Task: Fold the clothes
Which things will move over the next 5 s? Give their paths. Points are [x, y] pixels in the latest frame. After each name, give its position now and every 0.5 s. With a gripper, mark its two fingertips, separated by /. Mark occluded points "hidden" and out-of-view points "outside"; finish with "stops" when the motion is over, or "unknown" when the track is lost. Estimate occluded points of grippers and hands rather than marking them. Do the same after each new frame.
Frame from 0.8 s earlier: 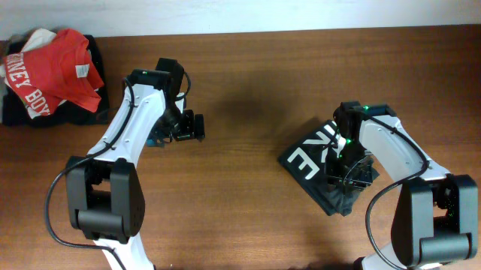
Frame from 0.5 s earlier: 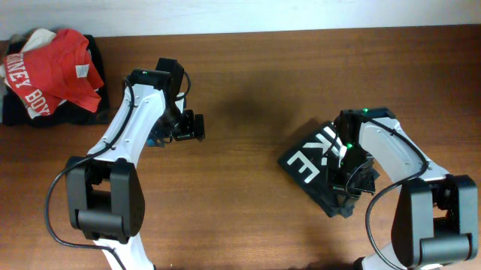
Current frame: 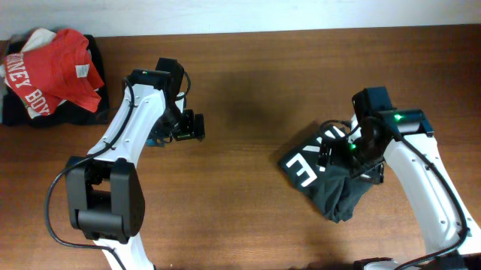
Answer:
black Nike shirt: [331, 173] [331, 178] [331, 178] [255, 132] [194, 98] [184, 100] [150, 93] [100, 79] [51, 66] [42, 65] [43, 67]
robot's left gripper: [165, 145]/[200, 139] [166, 145]/[200, 139] [278, 148]/[301, 154] [300, 153]/[300, 153] [160, 118]/[174, 97] [180, 93]/[181, 93] [102, 61]/[104, 61] [37, 35]/[39, 34] outside/[13, 53] [16, 60]/[16, 60] [17, 37]/[17, 37]
robot's right gripper: [318, 167]/[355, 179] [330, 191]/[330, 191] [331, 140]/[371, 152] [332, 149]/[373, 159] [332, 145]/[373, 155] [332, 148]/[374, 158] [333, 150]/[375, 160] [331, 149]/[373, 159] [332, 155]/[374, 166] stops

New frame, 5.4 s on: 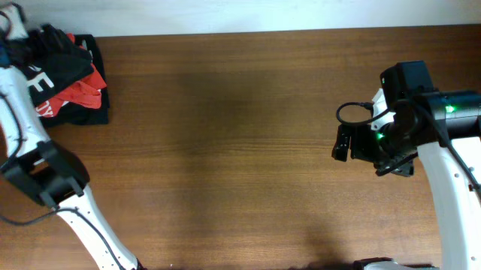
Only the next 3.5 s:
robot's left gripper: [35, 50]/[66, 39] outside outside outside outside [34, 53]/[84, 52] [117, 158]/[162, 162] [114, 175]/[154, 169]
robot's right gripper: [334, 155]/[376, 166] [375, 224]/[423, 225] [385, 227]/[435, 233] [344, 165]/[382, 161] [334, 165]/[371, 161] stops

